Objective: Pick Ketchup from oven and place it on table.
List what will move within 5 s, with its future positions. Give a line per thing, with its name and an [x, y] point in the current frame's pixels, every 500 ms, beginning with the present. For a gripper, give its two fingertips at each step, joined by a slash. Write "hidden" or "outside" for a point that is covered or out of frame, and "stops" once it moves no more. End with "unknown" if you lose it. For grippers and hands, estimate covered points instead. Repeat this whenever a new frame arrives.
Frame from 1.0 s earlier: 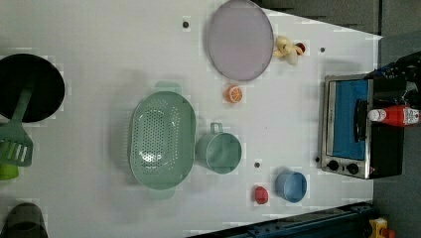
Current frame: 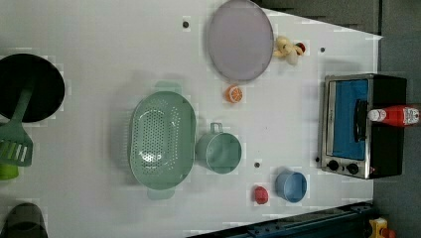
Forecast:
red ketchup bottle: [398, 116] [398, 116] [398, 116] [397, 117] [395, 118] [397, 117] [406, 114] [413, 115] [378, 113] [341, 110] [301, 121]
black robot gripper: outside outside outside outside [399, 104]/[399, 132] [401, 105]/[401, 129] [407, 103]/[407, 126] outside outside [310, 94]/[337, 113] [289, 108]/[312, 126]

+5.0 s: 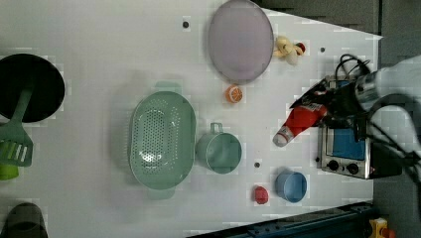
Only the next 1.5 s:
red ketchup bottle: [302, 121] [285, 123] [278, 124] [279, 126]
black robot gripper: [289, 108]/[313, 126] [278, 109]/[294, 129] [284, 103]/[298, 126] [303, 91]/[318, 117]

